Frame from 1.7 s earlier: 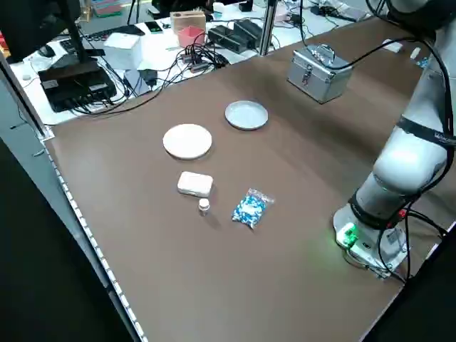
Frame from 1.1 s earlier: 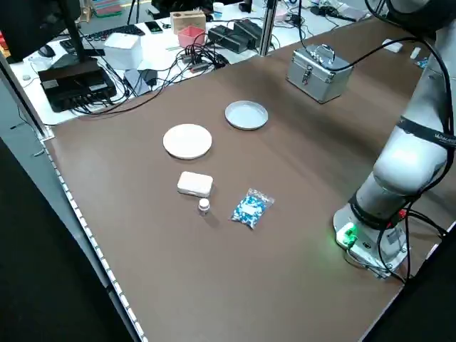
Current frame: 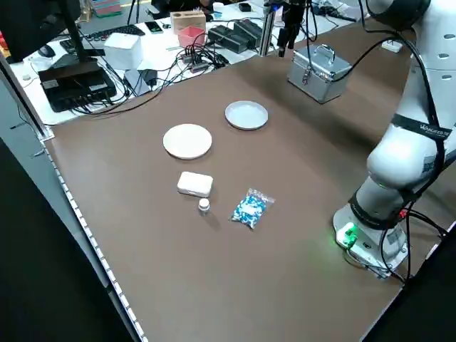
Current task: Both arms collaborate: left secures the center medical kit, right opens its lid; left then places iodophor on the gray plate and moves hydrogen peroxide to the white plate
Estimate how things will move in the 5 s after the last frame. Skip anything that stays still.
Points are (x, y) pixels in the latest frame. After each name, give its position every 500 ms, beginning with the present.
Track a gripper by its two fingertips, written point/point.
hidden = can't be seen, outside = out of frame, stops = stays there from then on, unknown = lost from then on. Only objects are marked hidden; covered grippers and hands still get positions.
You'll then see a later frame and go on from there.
black two-finger gripper: (281, 56)/(291, 48) (288, 63)/(296, 64) (293, 68)/(302, 77) (292, 67)/(303, 76) (290, 66)/(305, 74) (290, 67)/(306, 75) (292, 70)/(307, 77) (296, 73)/(308, 79) (299, 75)/(308, 80) (300, 76)/(308, 80) (302, 77)/(307, 80)

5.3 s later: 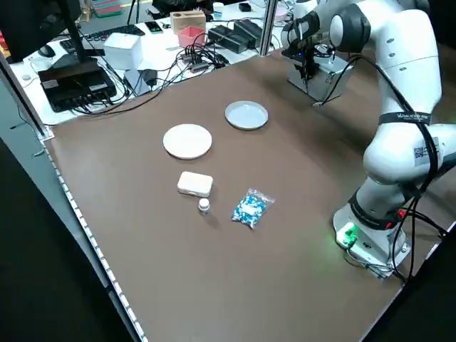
silver metal medical kit with hinged lid: (319, 74) (320, 73) (320, 73) (321, 71) (321, 69) (322, 67) (324, 65) (325, 63) stops
black two-finger gripper: (303, 78)/(306, 80) (303, 78)/(306, 80) (303, 78)/(306, 80) (303, 78)/(306, 80) (303, 78)/(306, 80) (303, 78)/(306, 80) (303, 78)/(306, 80) (303, 78)/(306, 80) (301, 76)/(308, 80) (298, 74)/(309, 79) (296, 72)/(311, 79)

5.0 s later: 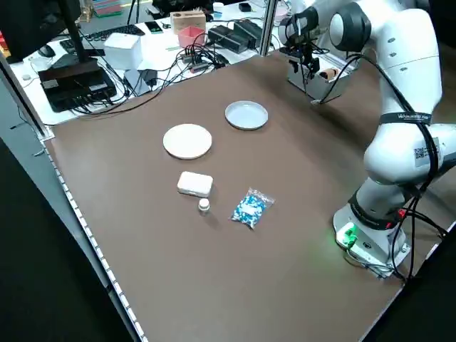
black two-finger gripper: (296, 72)/(311, 79) (305, 65)/(320, 73) (313, 58)/(329, 67) (319, 57)/(334, 66) (323, 59)/(337, 68) (326, 60)/(340, 70) (327, 63)/(340, 72) (328, 66)/(339, 73) (330, 68)/(339, 74) stops

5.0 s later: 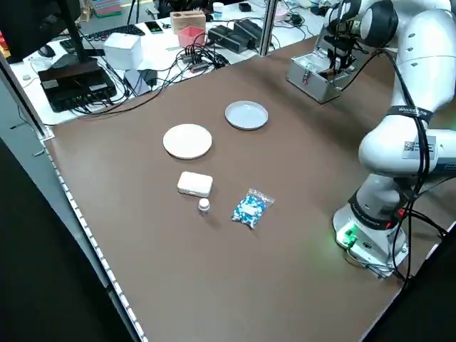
brown iodophor bottle with orange cap: (329, 73) (330, 74) (331, 75) (331, 75) (331, 73) (330, 70) (315, 56) (301, 42) (284, 42) (268, 42) (256, 43)
black two-finger gripper: (331, 68)/(338, 74) (332, 69)/(340, 75) (333, 71)/(341, 76) (333, 71)/(341, 76) (333, 68)/(340, 74) (331, 65)/(338, 72) (317, 50)/(323, 56) (303, 36)/(309, 41) (286, 36)/(292, 41) (268, 36)/(275, 41) (256, 37)/(263, 42)

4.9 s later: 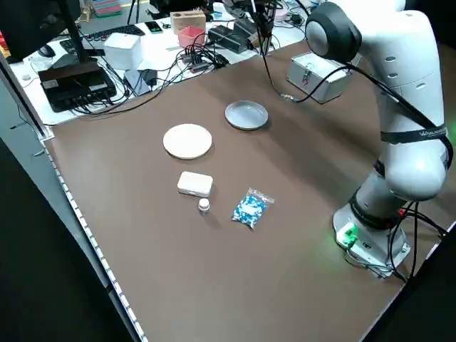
brown iodophor bottle with orange cap: (256, 42) (255, 46) (255, 54) (256, 65) (253, 80) (250, 96) hidden hidden hidden hidden (251, 110)
black two-finger gripper: (256, 36)/(263, 41) (255, 40)/(262, 45) (254, 47)/(262, 51) (253, 58)/(262, 62) (250, 73)/(259, 77) (247, 89)/(256, 93) (247, 98)/(256, 101) (246, 105)/(257, 108) (245, 104)/(258, 108) (243, 102)/(260, 107) (244, 82)/(262, 88)

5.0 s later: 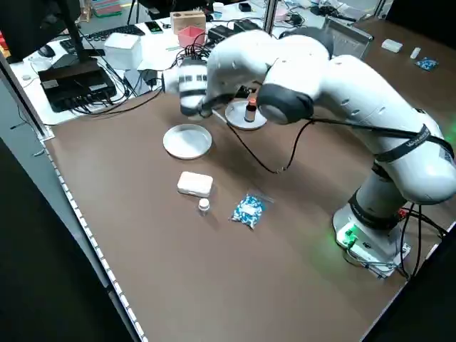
black two-finger gripper: (244, 82)/(262, 88) (259, 71)/(273, 70) (274, 61)/(284, 53) (288, 51)/(295, 37) (295, 54)/(304, 41) (302, 56)/(313, 45) (308, 58)/(321, 50) (311, 64)/(321, 59) (310, 66)/(318, 62) stops

